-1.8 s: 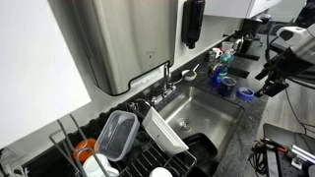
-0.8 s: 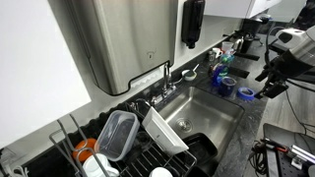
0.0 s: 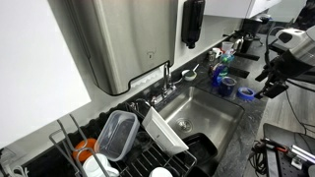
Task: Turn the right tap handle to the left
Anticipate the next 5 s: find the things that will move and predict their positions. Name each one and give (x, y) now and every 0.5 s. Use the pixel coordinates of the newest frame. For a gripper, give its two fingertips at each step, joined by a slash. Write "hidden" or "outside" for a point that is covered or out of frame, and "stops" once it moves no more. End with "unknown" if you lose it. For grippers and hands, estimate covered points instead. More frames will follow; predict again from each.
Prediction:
gripper: (257, 80)/(256, 97) (257, 80)/(256, 97) (257, 80)/(256, 97) (257, 80)/(256, 97) (257, 80)/(256, 97) (257, 80)/(256, 97) (256, 80)/(256, 96) (246, 72)/(245, 87) (228, 68)/(230, 83) (214, 66)/(218, 78) (211, 66)/(216, 78)

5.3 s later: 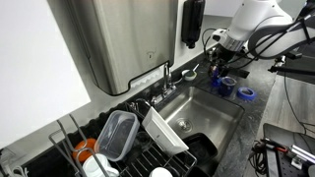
gripper: (211, 66)/(216, 78) (205, 65)/(210, 77) (196, 68)/(201, 79) (194, 71)/(199, 81) (193, 71)/(199, 81) (192, 71)/(197, 81) (188, 72)/(194, 82) (185, 72)/(191, 81) (182, 75)/(189, 84) stops

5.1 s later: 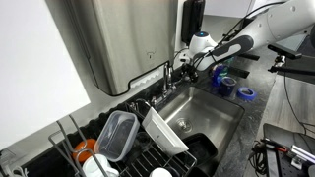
gripper: (184, 76)/(191, 84) (184, 76)/(192, 84) (185, 77)/(193, 84) (185, 80)/(194, 86) (185, 81)/(194, 87) (185, 82)/(195, 89) (185, 83)/(195, 89) (190, 80)/(197, 87) (194, 74)/(199, 81) (201, 70)/(206, 78) (210, 70)/(214, 80)

